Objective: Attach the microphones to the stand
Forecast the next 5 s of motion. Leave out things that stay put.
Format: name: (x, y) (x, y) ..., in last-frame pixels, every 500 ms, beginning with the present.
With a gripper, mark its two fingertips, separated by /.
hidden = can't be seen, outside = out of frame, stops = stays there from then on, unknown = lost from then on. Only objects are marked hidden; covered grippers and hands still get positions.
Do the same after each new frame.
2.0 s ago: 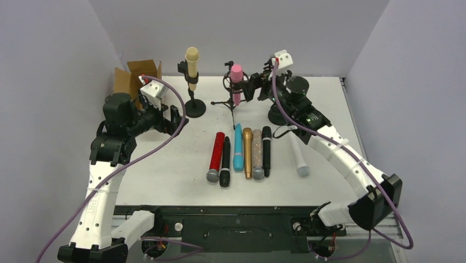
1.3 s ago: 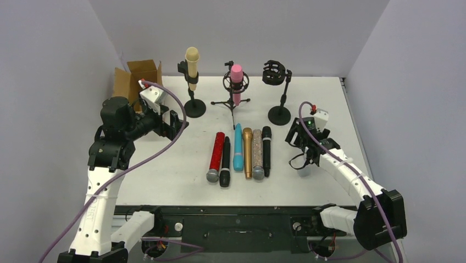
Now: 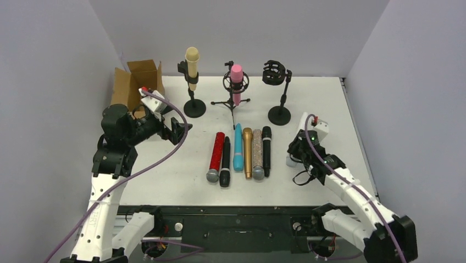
white microphone: (298, 140) (269, 119) (238, 111) (203, 125) (200, 139) (199, 140) (206, 137) (198, 107) (194, 89) (200, 94) (233, 76)
robot's left gripper: (175, 109)/(192, 125) (176, 106)/(192, 130) (181, 109)/(194, 125) (185, 113)/(191, 122) (193, 116)/(193, 127) (193, 120)/(193, 123) (189, 118)/(191, 123) (190, 103)/(195, 108) (198, 107)/(202, 112) (203, 113)/(207, 119) (195, 103)/(209, 122)
robot's right gripper: (290, 146)/(295, 149) (281, 125)/(285, 125) (219, 120)/(223, 117) (204, 140)/(207, 137) (203, 152)/(206, 149) (202, 153)/(205, 150) (216, 109)/(228, 101) (230, 104)/(240, 92) (204, 105)/(211, 93) (191, 101)/(194, 94) (228, 69)/(232, 66)

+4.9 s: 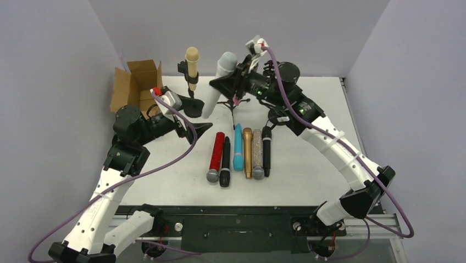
white microphone: (219, 84) (291, 44) (289, 45) (286, 46) (282, 50) (280, 52) (278, 55) (281, 54) stops
robot's left gripper: (198, 103)/(212, 123) (190, 108)/(204, 125) (189, 112)/(204, 130) (189, 112)/(204, 130) (189, 112)/(204, 130) (189, 112)/(203, 130) (186, 112)/(202, 128) (180, 110)/(197, 123) (163, 109)/(181, 116) (163, 145)/(180, 150) (156, 140)/(174, 141)
robot's right gripper: (211, 82)/(215, 78) (283, 37)/(290, 37) (285, 38)/(292, 39) (281, 39)/(287, 40) (277, 45)/(283, 45) (273, 51)/(279, 51) (269, 54)/(280, 54) (270, 64)/(288, 64) (291, 94)/(310, 97) (322, 129)/(337, 139) (327, 131)/(341, 142)

